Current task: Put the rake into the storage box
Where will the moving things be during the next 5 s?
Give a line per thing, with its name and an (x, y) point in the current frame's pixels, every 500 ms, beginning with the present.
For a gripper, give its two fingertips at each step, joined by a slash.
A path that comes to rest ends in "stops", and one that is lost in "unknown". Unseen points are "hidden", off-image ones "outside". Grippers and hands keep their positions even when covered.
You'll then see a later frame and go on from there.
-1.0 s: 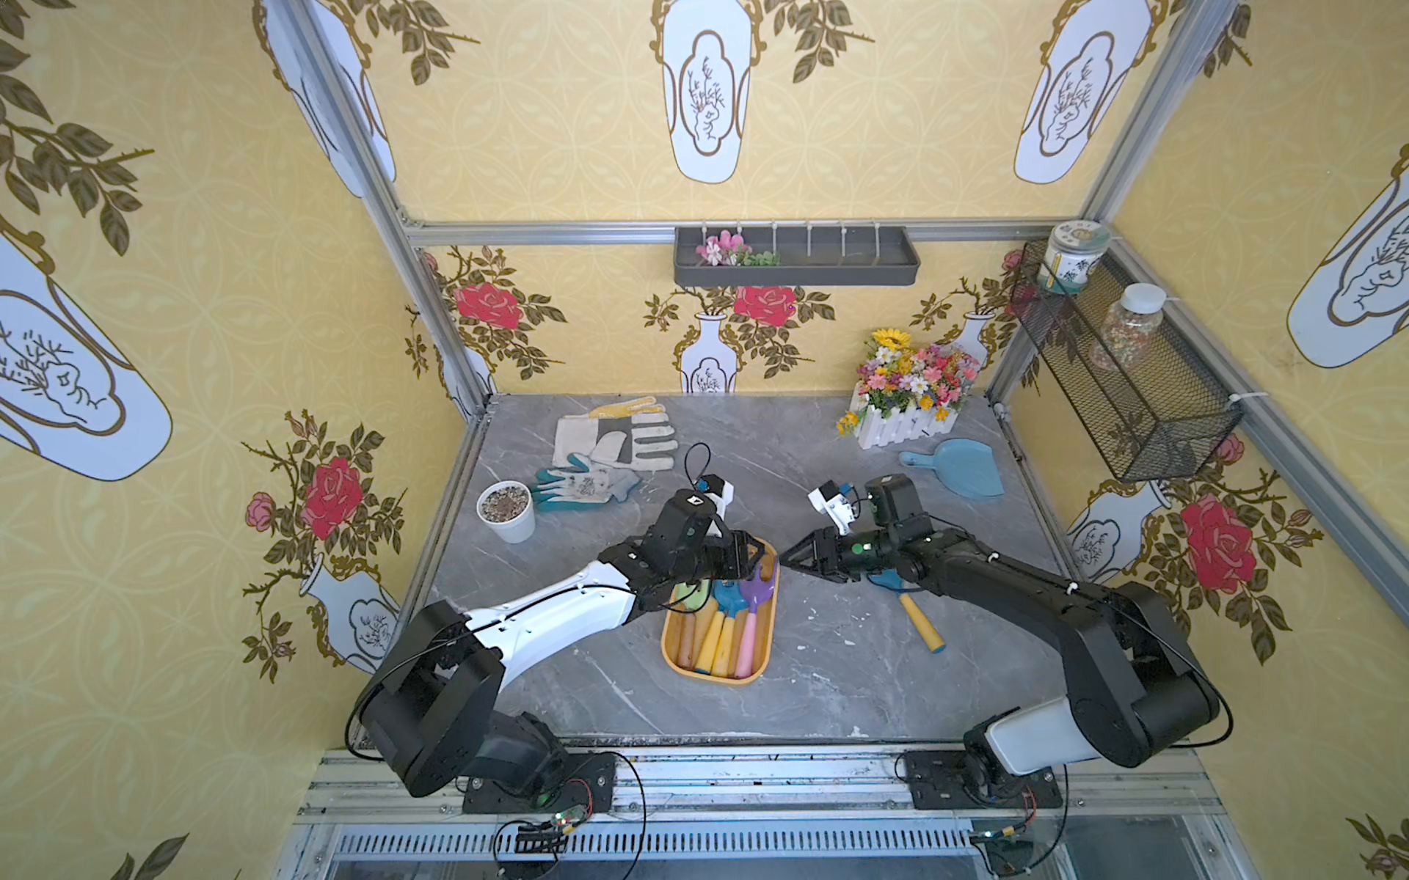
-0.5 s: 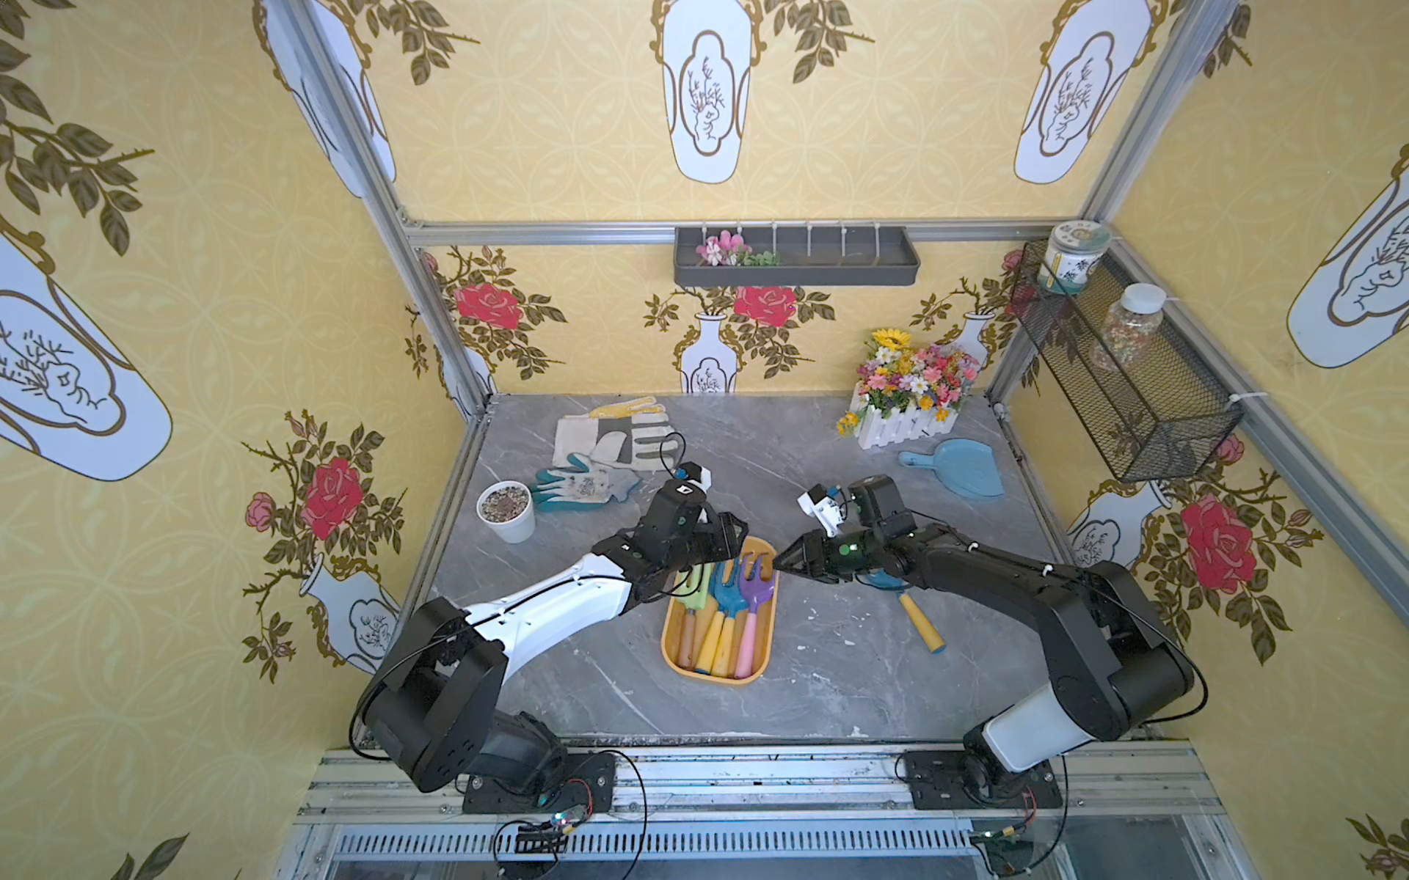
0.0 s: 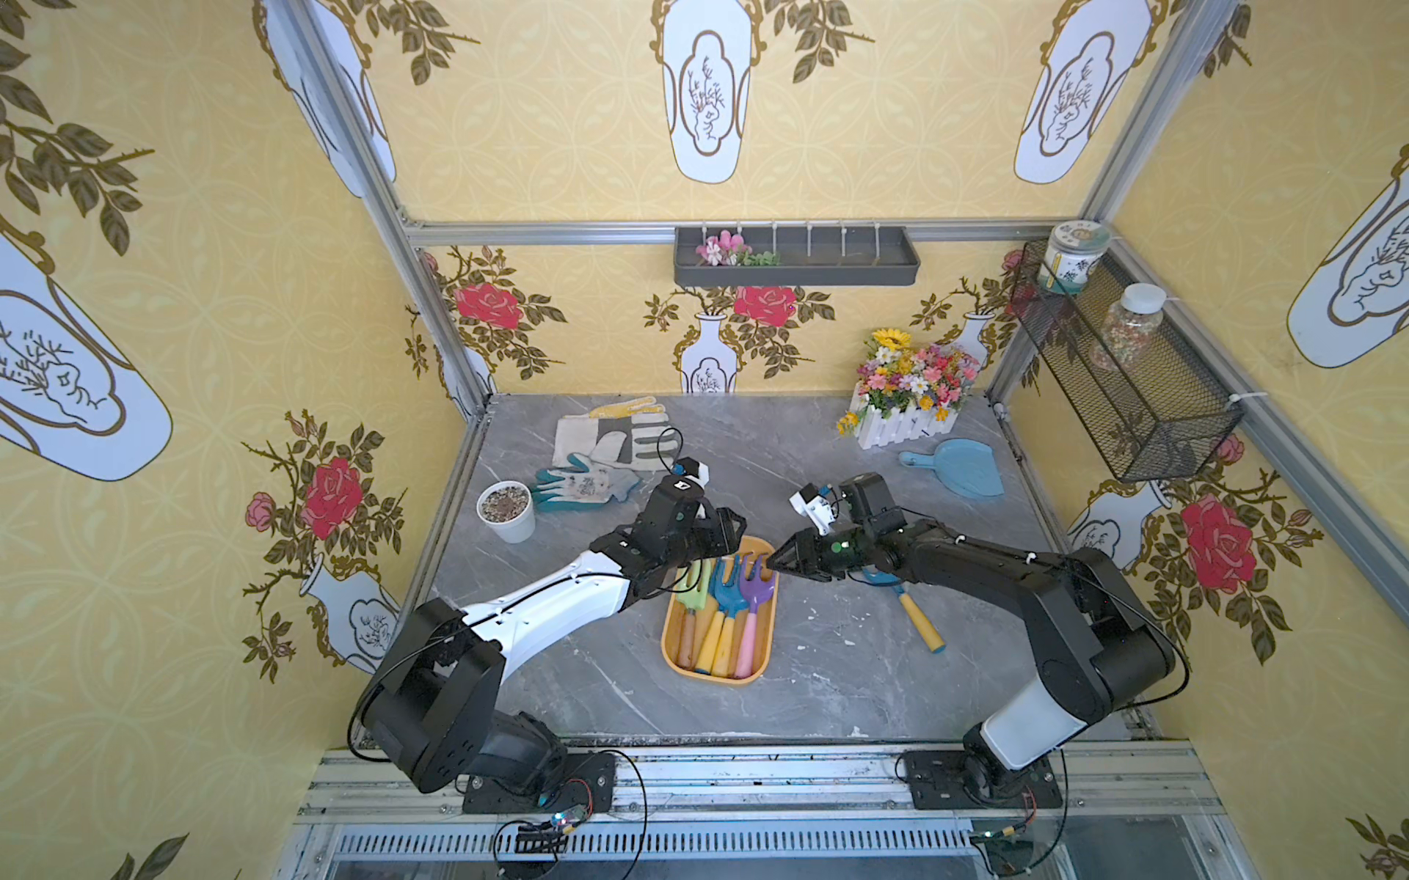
blue rake with yellow handle: (900, 598) (900, 598) (900, 598) (900, 598) (900, 598) (899, 598) (888, 595) (865, 580) (802, 546) (777, 532) (766, 543)
robot's left gripper: (721, 523)/(744, 522) (718, 526)/(741, 525) (714, 529)/(737, 528) (717, 529)/(740, 528) (725, 524)/(748, 523) (735, 518)/(758, 517) (748, 508)/(771, 506) (756, 509)/(781, 508) (765, 510)/(788, 511) (774, 511)/(790, 511) (764, 513)/(769, 513)
robot's right gripper: (768, 564)/(777, 566) (753, 558)/(763, 560) (731, 564)/(741, 565) (763, 547)/(778, 546) (855, 573)/(890, 578) (884, 602)/(923, 611) (886, 613)/(906, 618) (865, 597)/(874, 600) (791, 556)/(797, 558) (771, 544)/(777, 545) (767, 542)/(781, 544)

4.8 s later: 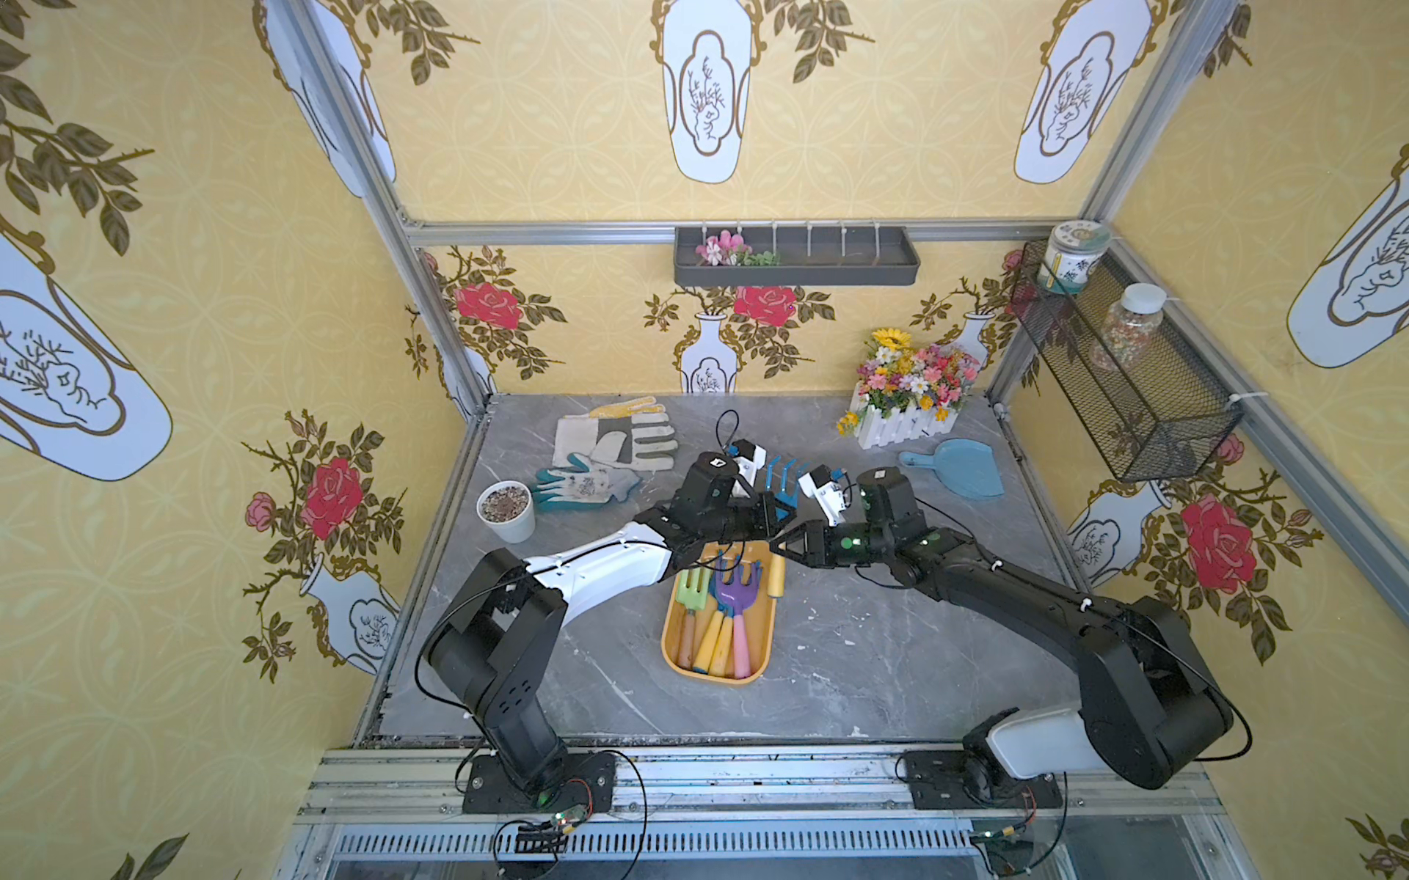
blue rake with yellow handle: (777, 528) (748, 566) (719, 604) stops
robot's left gripper: (786, 510)/(790, 510) (745, 536)/(750, 537) (714, 577)/(719, 578) (706, 593)/(722, 594) (707, 586)/(726, 587) (716, 575)/(731, 576) (721, 579)/(735, 581) (731, 524)/(759, 527) (653, 483)/(710, 482) (494, 533)/(549, 511) (491, 547)/(545, 525)
robot's right gripper: (773, 545)/(778, 546) (771, 543)/(787, 546) (770, 547)/(786, 552) (770, 549)/(786, 553) (772, 548)/(788, 553) (778, 550)/(789, 553) (781, 550)/(792, 553) (784, 548)/(797, 552) (858, 518)/(888, 522) (909, 535)/(963, 546) (903, 532)/(956, 534)

